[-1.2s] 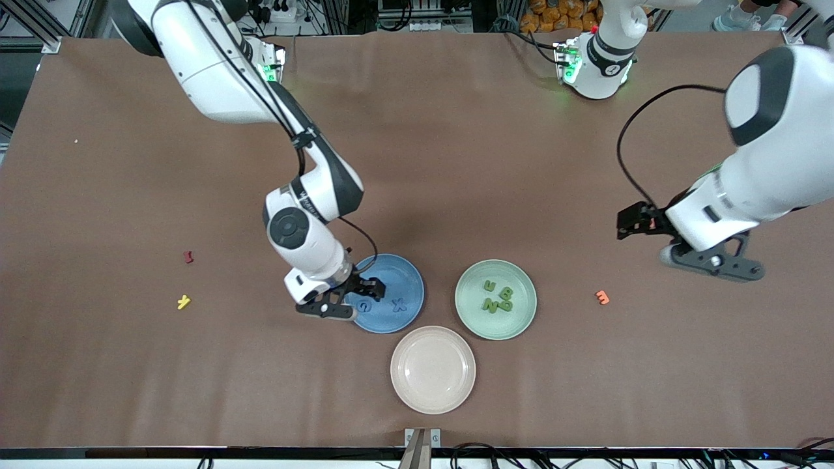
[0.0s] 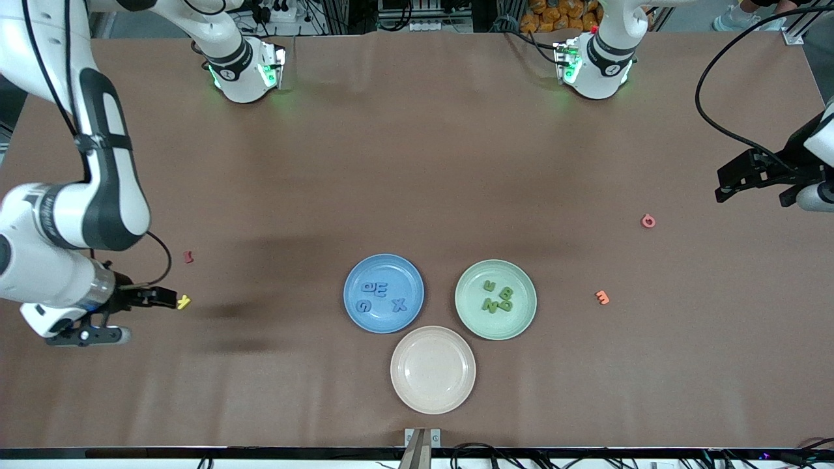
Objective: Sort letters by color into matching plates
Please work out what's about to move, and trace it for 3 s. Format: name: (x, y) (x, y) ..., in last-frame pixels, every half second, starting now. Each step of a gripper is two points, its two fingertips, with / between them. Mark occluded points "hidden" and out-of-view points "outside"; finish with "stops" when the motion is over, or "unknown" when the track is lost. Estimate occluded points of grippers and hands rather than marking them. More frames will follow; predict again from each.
robot's left gripper: (719, 198)/(777, 202) (735, 193)/(793, 189) (738, 192)/(797, 188) (735, 193)/(793, 190) (732, 196)/(789, 193) (732, 196)/(789, 193) (723, 196)/(780, 193)
robot's right gripper: (134, 307)/(175, 305) (92, 254)/(139, 251) (56, 195)/(108, 192) (53, 189)/(105, 188) (44, 187)/(97, 188) (39, 183)/(93, 184) (37, 182)/(92, 183)

